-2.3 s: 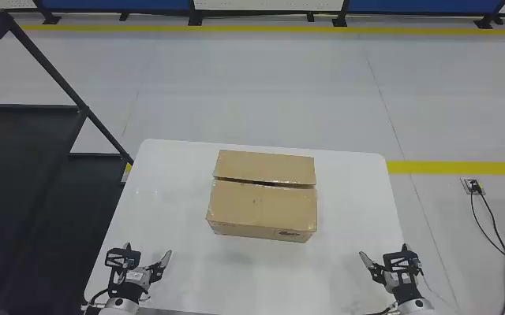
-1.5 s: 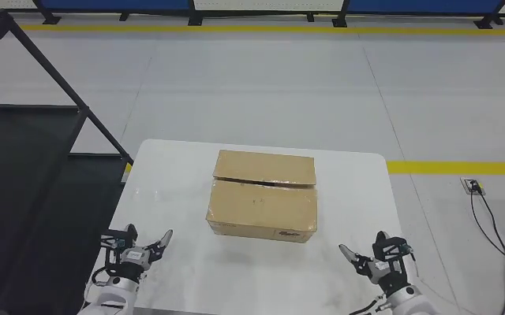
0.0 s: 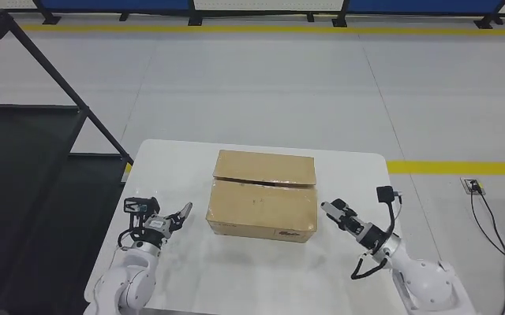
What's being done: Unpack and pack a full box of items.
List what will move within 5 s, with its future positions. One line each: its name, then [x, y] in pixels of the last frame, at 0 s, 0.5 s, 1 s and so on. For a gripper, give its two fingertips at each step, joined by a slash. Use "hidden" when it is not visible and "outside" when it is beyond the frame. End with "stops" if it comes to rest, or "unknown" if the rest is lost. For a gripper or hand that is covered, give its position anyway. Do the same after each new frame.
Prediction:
robot's left gripper: [152, 200]/[194, 205] [174, 199]/[213, 213] [173, 200]/[212, 215] [161, 195]/[202, 202] [174, 199]/[208, 223] [190, 214]/[218, 245] [190, 214]/[218, 245] [190, 214]/[220, 245] [188, 214]/[219, 244] [188, 214]/[219, 244] [191, 219]/[222, 251]
robot's right gripper: [323, 204]/[331, 204] [332, 196]/[334, 199] [318, 189]/[320, 194] [335, 197]/[318, 198] [323, 245]/[314, 230] [328, 215]/[313, 218] [319, 198]/[306, 212] [307, 163]/[300, 191] [309, 125]/[298, 154] [310, 126]/[298, 156] [296, 105]/[298, 138]

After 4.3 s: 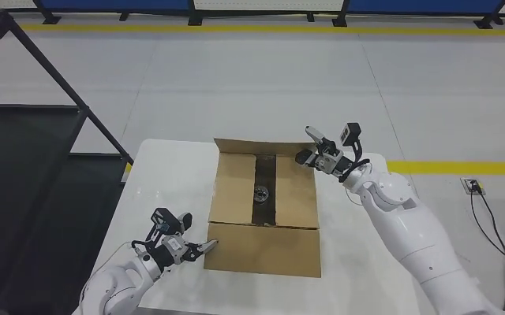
robot's left gripper: [188, 214]/[218, 244] [192, 216]/[222, 248] [195, 223]/[224, 258] [199, 225]/[228, 261] [199, 225]/[227, 261] [196, 224]/[224, 260] [160, 206]/[192, 235] [164, 206]/[197, 235] [176, 204]/[212, 234] [183, 193]/[224, 216] [178, 194]/[217, 220]
robot's right gripper: [309, 125]/[298, 155] [301, 110]/[295, 142] [287, 113]/[296, 145] [285, 108]/[294, 139] [283, 116]/[298, 145] [281, 105]/[292, 136] [253, 148]/[265, 170] [238, 160]/[255, 183] [238, 139]/[243, 168] [223, 133]/[225, 164] [230, 137]/[246, 161]

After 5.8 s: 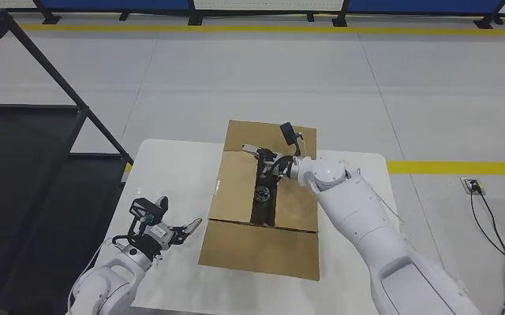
robot's left gripper: [164, 198]/[203, 222] [180, 200]/[219, 228] [182, 186]/[225, 209] [154, 188]/[198, 201] [142, 206]/[186, 215] [140, 208]/[184, 215] [132, 186]/[186, 202] [218, 179]/[260, 217] [233, 181]/[272, 218] [253, 186]/[286, 191] [280, 191]/[309, 190]
robot's right gripper: [243, 144]/[258, 167] [235, 133]/[242, 159] [220, 129]/[224, 158] [227, 130]/[228, 159] [290, 109]/[270, 135] [313, 110]/[288, 134] [332, 117]/[307, 138] [375, 140]/[345, 154] [376, 146]/[348, 160] [412, 175]/[374, 178] [462, 187]/[408, 187]

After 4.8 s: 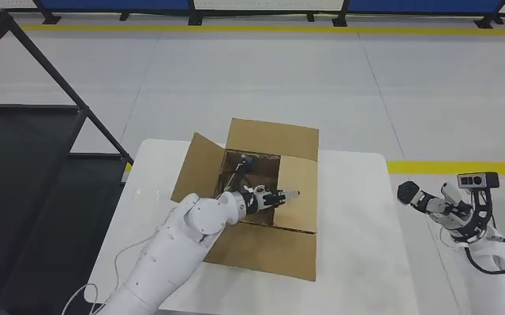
robot's left gripper: [270, 193]/[300, 192] [290, 178]/[322, 182] [320, 182]/[357, 193] [335, 201]/[375, 215] [338, 182]/[378, 191] [281, 128]/[318, 134] [162, 157]/[184, 161] [158, 155]/[174, 153] [102, 181]/[93, 162] [102, 185]/[90, 166] [102, 185]/[90, 166]
robot's right gripper: [450, 185]/[399, 186] [466, 185]/[411, 186] outside/[459, 181] outside/[482, 190] outside/[472, 186] [487, 163]/[431, 157] [374, 176]/[356, 165] [358, 186]/[345, 170] [257, 223]/[277, 184] [252, 214]/[276, 179] [265, 208]/[290, 176]

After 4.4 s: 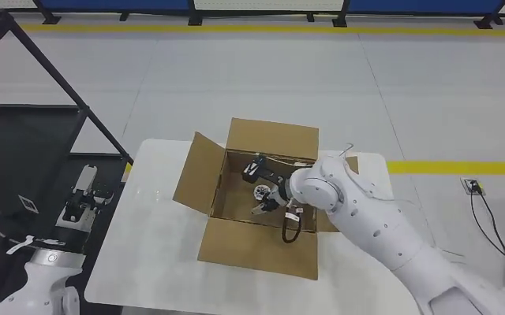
small metal cylinder: hidden hidden hidden hidden [283, 182] [318, 176] [379, 187] [375, 207] [373, 210] hidden hidden
robot's right gripper: [252, 214]/[276, 179] [264, 209]/[288, 176] [269, 210]/[292, 182] [278, 199]/[282, 194] [276, 182]/[281, 177] [306, 175]/[313, 171] [377, 185]/[386, 185] [373, 204]/[381, 204] [365, 209]/[383, 206] [381, 176]/[428, 180] [303, 181]/[343, 150]

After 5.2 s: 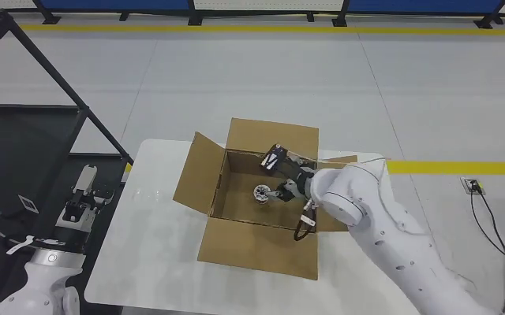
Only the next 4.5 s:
round metal part with holes: [262, 194] [262, 194] [262, 194] [259, 178] [267, 161] [267, 161] [268, 161] [271, 158] [277, 145] [334, 165]
robot's right gripper: [266, 198]/[294, 160] [249, 208]/[273, 176] [249, 206]/[269, 184] [251, 183]/[260, 172] [263, 167]/[271, 156] [263, 167]/[271, 156] [263, 167]/[271, 156] [265, 165]/[275, 151] [272, 152]/[279, 134] [329, 175]/[346, 155]

